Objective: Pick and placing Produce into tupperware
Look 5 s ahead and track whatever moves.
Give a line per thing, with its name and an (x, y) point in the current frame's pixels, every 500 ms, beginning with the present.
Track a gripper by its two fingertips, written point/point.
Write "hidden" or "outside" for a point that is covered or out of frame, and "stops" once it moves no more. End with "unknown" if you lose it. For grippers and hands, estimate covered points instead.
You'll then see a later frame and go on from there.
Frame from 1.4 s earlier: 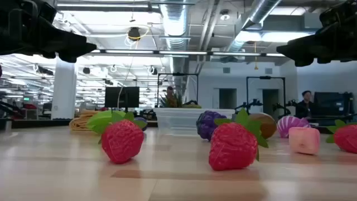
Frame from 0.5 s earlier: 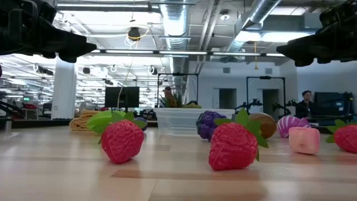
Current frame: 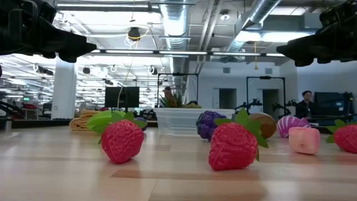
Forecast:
robot's left gripper: (96, 49)/(87, 43) (96, 49)/(87, 43) (96, 49)/(87, 43) (96, 48)/(87, 41) (96, 48)/(88, 36) (98, 54)/(94, 45) (97, 54)/(96, 49) (98, 52)/(95, 46) (96, 57)/(86, 50) (97, 68)/(86, 58) (97, 72)/(88, 62)
robot's right gripper: (287, 44)/(277, 50) (287, 44)/(277, 50) (287, 45)/(277, 50) (287, 44)/(277, 50) (287, 32)/(277, 43) (284, 36)/(275, 46) (285, 22)/(277, 31) (284, 24)/(277, 32) (287, 34)/(276, 47) (284, 46)/(272, 55) (284, 82)/(278, 86)

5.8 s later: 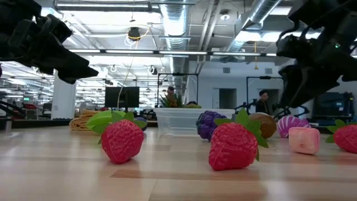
robot's left gripper: (97, 75)/(89, 66) (98, 75)/(90, 67) (99, 75)/(92, 67) (98, 76)/(92, 68) (97, 79)/(91, 72) stops
robot's right gripper: (290, 105)/(280, 104) (293, 108)/(278, 106) (310, 120)/(286, 115) (309, 126)/(284, 119) (304, 126)/(278, 118) (303, 126)/(277, 118) (306, 130)/(281, 123) (311, 137)/(285, 129) (308, 135)/(285, 128) stops

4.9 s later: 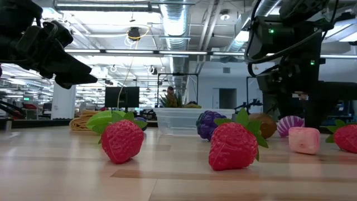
purple striped toy onion: (292, 127) (291, 127) (291, 127) (289, 126) (276, 102) (254, 69) (231, 48) (209, 51) (189, 71) (179, 83) (177, 92)
robot's right gripper: (308, 135)/(288, 127) (306, 134)/(289, 128) (304, 134)/(288, 127) (301, 134)/(287, 127) (289, 109)/(278, 106) (252, 64)/(245, 67) (236, 48)/(230, 52) (207, 61)/(204, 60) (185, 76)/(187, 75) (171, 91)/(174, 88) (172, 100)/(176, 98)

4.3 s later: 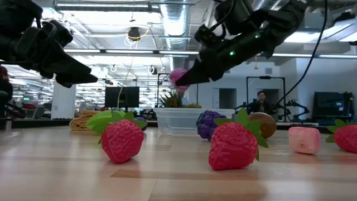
purple striped toy onion: (180, 80) (178, 88) (176, 97) (174, 103) (174, 103) (173, 115) (173, 123) stops
robot's left gripper: (96, 82)/(90, 75) (96, 82)/(90, 75) (96, 82)/(90, 75) (96, 82)/(90, 75) (96, 82)/(90, 75) (96, 82)/(90, 75) (96, 82)/(90, 75) (96, 81)/(89, 74) (96, 81)/(89, 74) (92, 76)/(78, 64) (85, 69)/(67, 58)
robot's right gripper: (176, 85)/(179, 83) (171, 98)/(174, 95) (173, 107)/(177, 104) (173, 106)/(177, 104) (171, 106)/(176, 105) (171, 106)/(175, 105) (170, 104)/(175, 103) (188, 81)/(188, 84) (253, 61)/(242, 73) (303, 60)/(285, 77) (309, 72)/(297, 76)

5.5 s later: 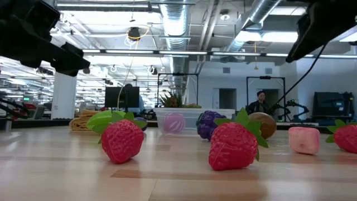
small pink toy food piece: hidden hidden hidden hidden hidden hidden hidden (128, 116) (151, 104) (169, 98) (173, 100)
robot's left gripper: (90, 65)/(68, 56) (116, 83)/(97, 78) (132, 118)/(113, 118) (130, 128)/(113, 130) (126, 136)/(111, 139) (124, 135)/(114, 137) (122, 136)/(114, 137) (128, 128)/(121, 128) (161, 102)/(157, 103) (186, 94)/(186, 96) (193, 90)/(193, 92)
robot's right gripper: (293, 58)/(287, 60) (291, 76)/(288, 74) (293, 66)/(291, 65) (298, 50)/(294, 53) (297, 49)/(294, 52) (297, 49)/(294, 52) (297, 49)/(294, 52) (298, 50)/(294, 52) (298, 50)/(294, 53) stops

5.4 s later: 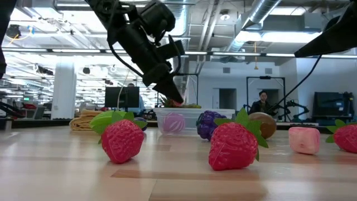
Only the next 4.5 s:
small pink toy food piece: (177, 102) (174, 109) (174, 116) (180, 125) stops
robot's left gripper: (181, 101)/(181, 103) (176, 105)/(176, 106) (174, 105)/(175, 108) (167, 94)/(167, 97) (135, 104)/(132, 107) (131, 96)/(127, 99) (113, 83)/(109, 83) (99, 85)/(92, 80) (97, 80)/(89, 77) (93, 73)/(86, 71)
robot's right gripper: (299, 53)/(295, 55) (300, 53)/(295, 55) (300, 53)/(296, 56) (300, 54)/(296, 56) (301, 58)/(296, 59) (301, 66)/(297, 66) (302, 66)/(298, 67) (313, 66)/(304, 71) (356, 59)/(328, 77) outside

